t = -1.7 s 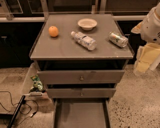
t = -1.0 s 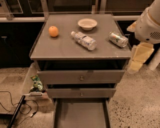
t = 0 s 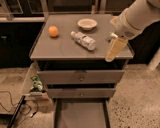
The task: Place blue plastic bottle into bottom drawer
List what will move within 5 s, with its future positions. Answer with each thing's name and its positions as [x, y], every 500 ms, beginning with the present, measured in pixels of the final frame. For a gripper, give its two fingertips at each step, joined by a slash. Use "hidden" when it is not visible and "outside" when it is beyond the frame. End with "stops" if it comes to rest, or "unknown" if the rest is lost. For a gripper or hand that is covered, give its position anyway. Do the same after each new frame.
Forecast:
plastic bottle with blue and white label: [84, 41] [84, 41] [84, 41] [84, 41] [84, 41] [84, 41] [82, 41] [80, 41] [79, 41] [80, 43] [86, 49]
robot gripper with yellow fingers: [108, 60]/[110, 22] [103, 60]/[107, 24] [96, 58]/[102, 27] [88, 55]/[97, 31] [80, 51]/[92, 34] [80, 50]/[90, 36] [81, 48]/[88, 37] [82, 47]/[86, 38] [82, 46]/[87, 38] [84, 48]/[88, 39] [92, 56]/[95, 46]

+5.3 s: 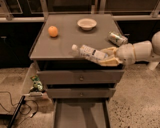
plastic bottle with blue and white label: [92, 54] [98, 64] [104, 74] [101, 78] [92, 91] [90, 104] [92, 111] [90, 111] [86, 111] stops
robot gripper with yellow fingers: [98, 63]/[100, 51] [105, 73]/[107, 60] [113, 83]/[114, 69] [110, 87]/[110, 74] [102, 99]/[100, 86] [97, 111]/[97, 99] [97, 117]/[98, 107] [95, 117]/[96, 107] [92, 117]/[93, 108] [90, 117]/[92, 108] [90, 117]/[92, 109]

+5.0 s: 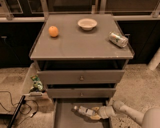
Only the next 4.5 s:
plastic bottle with blue and white label: [86, 112] [86, 112] [86, 114] [86, 115] [85, 116] [85, 117] stops
robot gripper with yellow fingers: [90, 117]/[92, 109] [90, 118]/[92, 109] [90, 120]/[92, 112] [90, 121]/[91, 113] [90, 122]/[91, 114] [90, 124]/[91, 113] [92, 127]/[93, 110] [92, 127]/[95, 109] [95, 127]/[98, 108] [101, 127]/[102, 107]

